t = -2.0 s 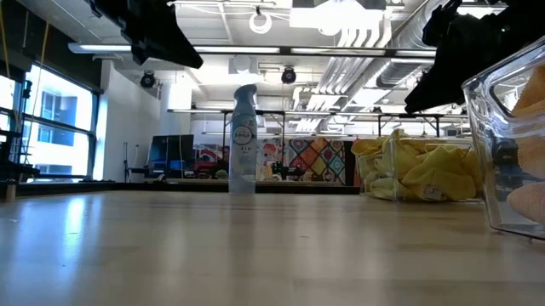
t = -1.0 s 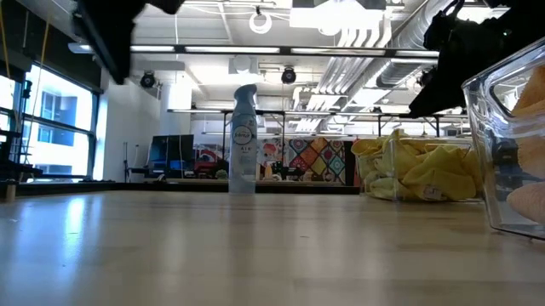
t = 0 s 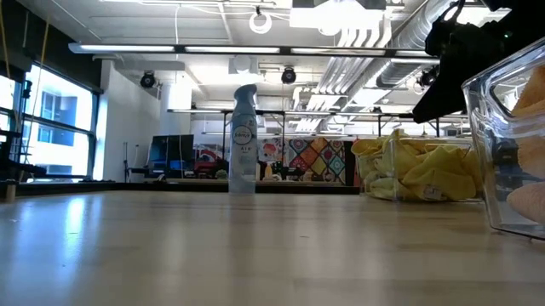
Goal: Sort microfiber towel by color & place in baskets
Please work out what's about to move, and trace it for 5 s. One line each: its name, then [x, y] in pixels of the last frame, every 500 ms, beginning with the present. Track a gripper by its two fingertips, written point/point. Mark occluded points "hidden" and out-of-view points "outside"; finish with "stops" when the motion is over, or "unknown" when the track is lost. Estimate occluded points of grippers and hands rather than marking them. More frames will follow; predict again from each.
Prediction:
yellow microfiber towel: hidden hidden [43, 72] [201, 90] [268, 95] [247, 72] [269, 85] [347, 77] [409, 86] [416, 127] [417, 137]
robot's left gripper: outside outside [74, 9]/[74, 9] [223, 2]/[223, 2] [280, 7]/[280, 7] outside outside [218, 8]/[218, 4] [173, 77]/[173, 74] [172, 86]/[171, 82] [164, 117]/[164, 114]
robot's right gripper: [414, 114]/[415, 120] [414, 114]/[414, 120] [402, 105]/[405, 111] [362, 48]/[364, 58] [292, 29]/[298, 40] [247, 47]/[254, 54] [263, 67]/[263, 67] [333, 68]/[333, 68] [411, 57]/[411, 57] [407, 133]/[407, 133] [409, 156]/[414, 156]

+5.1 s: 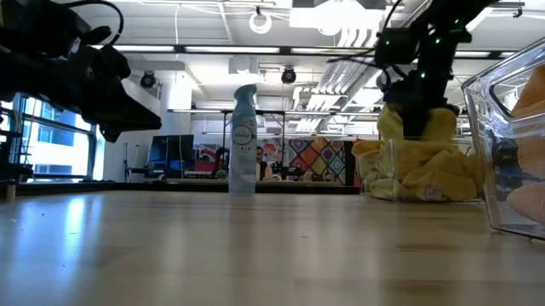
yellow microfiber towel: [417, 138] [420, 121] [418, 133] [416, 141] [416, 146] [419, 134] [421, 145] [422, 154] [423, 147] stops
robot's right gripper: [408, 149]/[415, 150] [407, 92]/[417, 97] [406, 117]/[407, 118] [406, 176]/[407, 176] [411, 156]/[414, 156] [405, 111]/[413, 112] [407, 146]/[408, 146] [413, 174]/[415, 174] [415, 138]/[423, 139] [408, 108]/[417, 111] [398, 164]/[406, 164]

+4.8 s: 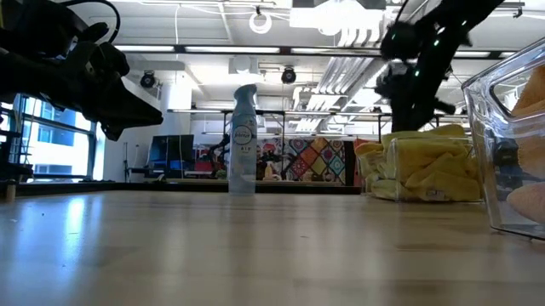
robot's left gripper: [163, 120]/[162, 117] [163, 120]/[162, 117] [163, 120]/[162, 117] [162, 120]/[162, 117] [163, 120]/[162, 117] [163, 120]/[162, 117] [159, 129]/[158, 126] [161, 130]/[161, 128] [162, 105]/[161, 102] [175, 94]/[175, 94] [163, 126]/[163, 126]
robot's right gripper: [393, 135]/[402, 137] [397, 168]/[406, 168] [416, 118]/[426, 120] [422, 165]/[432, 166] [416, 110]/[425, 112] [394, 142]/[404, 142] [400, 163]/[409, 162] [401, 106]/[410, 108] [391, 81]/[394, 90] [398, 86]/[398, 96] [396, 99]/[396, 108]

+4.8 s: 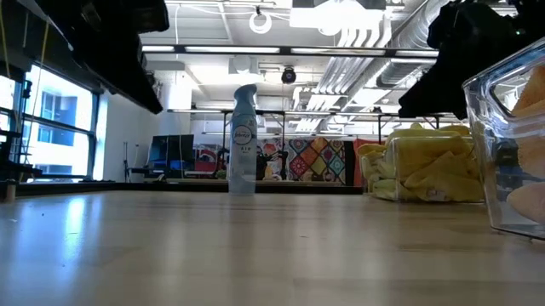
orange microfiber towel: hidden hidden hidden hidden hidden hidden [20, 179] [87, 162] [151, 150] [203, 153] [266, 144]
robot's left gripper: [162, 113]/[162, 113] [143, 154]/[144, 150] outside outside outside outside outside [125, 108]/[125, 108] [229, 63]/[229, 63] [246, 45]/[246, 44] [228, 54]/[229, 48]
robot's right gripper: [399, 105]/[399, 113] [396, 97]/[396, 106] [396, 97]/[396, 106] [396, 97]/[396, 106] [396, 97]/[396, 106] [396, 97]/[396, 106] [388, 92]/[390, 99] [348, 70]/[347, 79] [236, 52]/[245, 60] [226, 90]/[227, 91] [259, 92]/[260, 92]

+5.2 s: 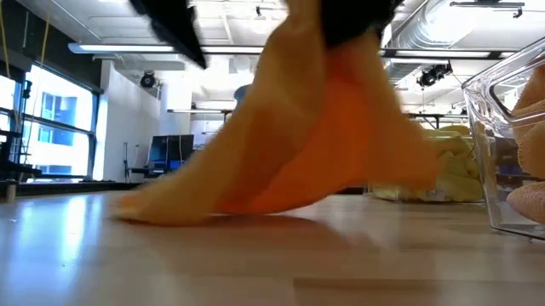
orange microfiber towel: [296, 136] [353, 50] [401, 22] [509, 69] [535, 109] [533, 110] hidden hidden [539, 136] stops
robot's left gripper: [209, 70]/[208, 66] [175, 92]/[171, 89] [169, 132]/[166, 128] [174, 127]/[171, 122] [175, 123]/[172, 118] [175, 123]/[172, 118] [171, 122]/[167, 115] [165, 119]/[160, 112] stops
robot's right gripper: [293, 65]/[293, 65] outside outside outside outside outside outside outside outside outside outside

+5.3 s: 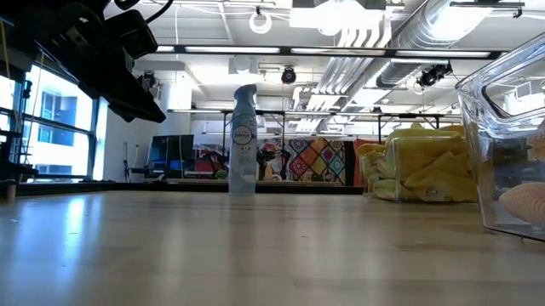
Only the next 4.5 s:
orange microfiber towel: [537, 141] [537, 136] [537, 134] [538, 141] [538, 147] [538, 153] stops
robot's left gripper: [164, 120]/[159, 114] [164, 120]/[159, 114] [164, 121]/[158, 115] [157, 129]/[152, 123] [157, 129]/[152, 123] [157, 128]/[152, 123] [157, 129]/[151, 124] [154, 132]/[149, 127] [165, 124]/[163, 122] [154, 107]/[154, 107]
robot's right gripper: outside outside outside outside outside outside outside outside [466, 48]/[468, 51] [419, 49]/[419, 49]

